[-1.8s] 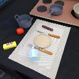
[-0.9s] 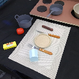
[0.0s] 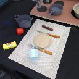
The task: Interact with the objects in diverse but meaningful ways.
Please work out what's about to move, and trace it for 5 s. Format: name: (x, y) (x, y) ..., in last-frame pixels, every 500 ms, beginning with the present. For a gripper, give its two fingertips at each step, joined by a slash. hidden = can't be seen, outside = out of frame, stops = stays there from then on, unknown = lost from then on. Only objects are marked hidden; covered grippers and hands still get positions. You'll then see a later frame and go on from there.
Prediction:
brown toy sausage: (48, 28) (48, 28) (48, 28) (48, 28) (48, 28) (48, 28) (48, 28) (48, 27) (50, 26) (52, 24) (47, 26)
gripper: (41, 5)/(48, 0) (48, 10)/(54, 4) (53, 14)/(60, 9) (51, 20)/(57, 15) (49, 25)/(55, 20) (48, 28)/(54, 24) (48, 30)/(54, 25) (50, 28)/(52, 26) (53, 27)/(55, 26) (55, 23)/(56, 22) (51, 24)/(53, 23)

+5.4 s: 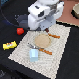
brown toy sausage: (43, 27) (33, 35) (24, 42) (21, 49) (22, 52) (22, 52) stops
light blue cup: (34, 55) (34, 55) (34, 55) (34, 55) (34, 55) (35, 55) (36, 55) stops
gripper: (44, 29)/(46, 28) (33, 37)/(36, 36) (23, 45)/(26, 44) (21, 51)/(24, 50) (21, 55)/(24, 54) (16, 58)/(28, 54) (13, 54)/(28, 50) (14, 42)/(29, 36) (12, 27)/(27, 21) (10, 16)/(24, 11) (9, 10)/(22, 6)

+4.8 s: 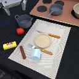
gripper: (9, 11)/(23, 7) (10, 9)/(22, 5) (11, 12)/(22, 7) (12, 15)/(21, 11) (14, 18)/(23, 14) (16, 21)/(24, 16) (15, 22)/(23, 18) (16, 24)/(23, 19) (16, 25)/(23, 21) (18, 24)/(21, 23) (19, 23)/(19, 23)

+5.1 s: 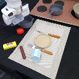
gray two-handled pot: (26, 21) (29, 12) (32, 2) (36, 0) (42, 0) (43, 1) (43, 3) (43, 4) (42, 5) stops
gripper: (20, 23)/(20, 23) (24, 13)/(24, 13) (26, 3)/(26, 3) (32, 1)/(32, 1) (38, 0)/(38, 0) (40, 2)/(40, 2) (39, 5)/(40, 5) (39, 7)/(39, 7) (39, 7)/(40, 6) outside outside

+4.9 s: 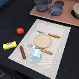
gripper: outside outside (33, 1)/outside (27, 8)/(33, 3) (21, 16)/(27, 9) (21, 21)/(22, 14) (23, 26)/(19, 19) (24, 30)/(20, 23) (23, 32)/(19, 25) (22, 35)/(18, 28) (22, 35)/(19, 30)

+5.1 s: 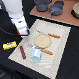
red toy tomato: (21, 31) (23, 25) (30, 14) (36, 5) (40, 1) (40, 0) (40, 1) (40, 5) (42, 6) stops
gripper: (22, 34)/(19, 30) (25, 27)/(22, 23) (33, 14)/(29, 11) (40, 6)/(35, 4) (42, 1)/outside outside outside outside outside outside outside

